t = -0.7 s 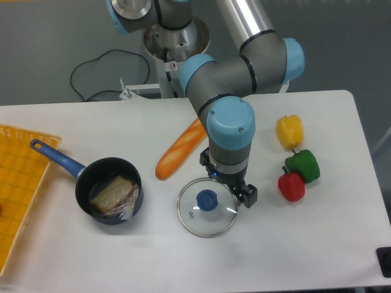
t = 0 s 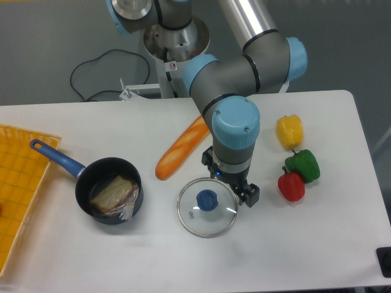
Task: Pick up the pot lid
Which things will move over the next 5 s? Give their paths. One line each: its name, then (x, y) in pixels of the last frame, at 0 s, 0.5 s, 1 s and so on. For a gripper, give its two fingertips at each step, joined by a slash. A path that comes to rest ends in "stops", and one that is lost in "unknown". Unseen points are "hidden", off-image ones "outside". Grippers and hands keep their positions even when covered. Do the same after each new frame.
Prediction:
gripper: (242, 202)/(215, 177) (236, 196)/(207, 176) (236, 197)/(205, 183) (236, 199)/(204, 191) (232, 201)/(200, 195) (225, 203)/(193, 197) (223, 204)/(191, 199) (221, 206)/(190, 200) (219, 205)/(191, 199) (215, 205)/(196, 201) (211, 204)/(201, 201)

